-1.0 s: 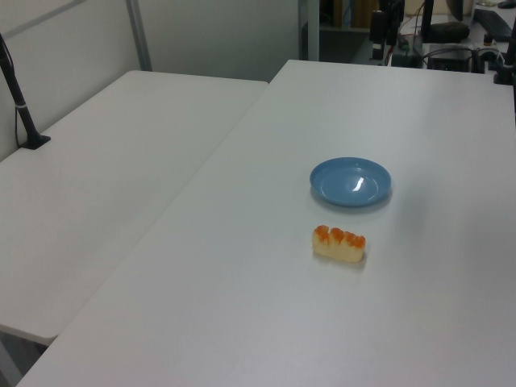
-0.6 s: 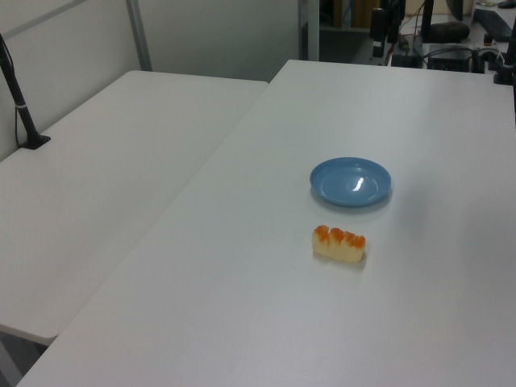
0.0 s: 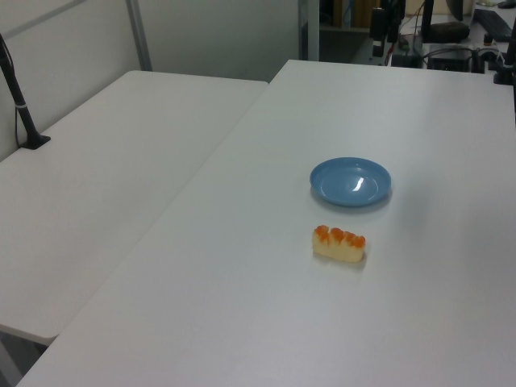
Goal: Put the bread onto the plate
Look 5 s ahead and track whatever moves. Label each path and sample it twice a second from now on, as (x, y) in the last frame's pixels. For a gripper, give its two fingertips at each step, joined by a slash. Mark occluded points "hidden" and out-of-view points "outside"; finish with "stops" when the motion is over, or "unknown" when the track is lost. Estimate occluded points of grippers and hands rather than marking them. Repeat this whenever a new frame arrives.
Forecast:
bread with orange top: (339, 244) (339, 244) (339, 244) (339, 244) (339, 244) (339, 244) (338, 240) (334, 223) (342, 162) (348, 155) (345, 175)
gripper: (392, 44)/(378, 57) (386, 49)/(375, 64) (369, 88)/(364, 108) (360, 137)/(353, 160) (351, 196)/(337, 219) (345, 225)/(328, 248) (346, 232)/(331, 257) (336, 230)/(329, 242) (344, 144)/(338, 155) (352, 150)/(347, 159) (348, 172)/(343, 181)

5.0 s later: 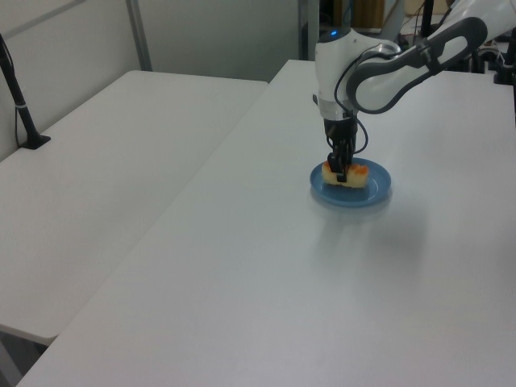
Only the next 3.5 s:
gripper: (348, 171)/(343, 181) (349, 169)/(340, 187) (369, 105)/(355, 124) (399, 46)/(380, 61) (408, 26)/(391, 37) (400, 28)/(389, 38) (397, 30)/(385, 40) (397, 31)/(385, 40)

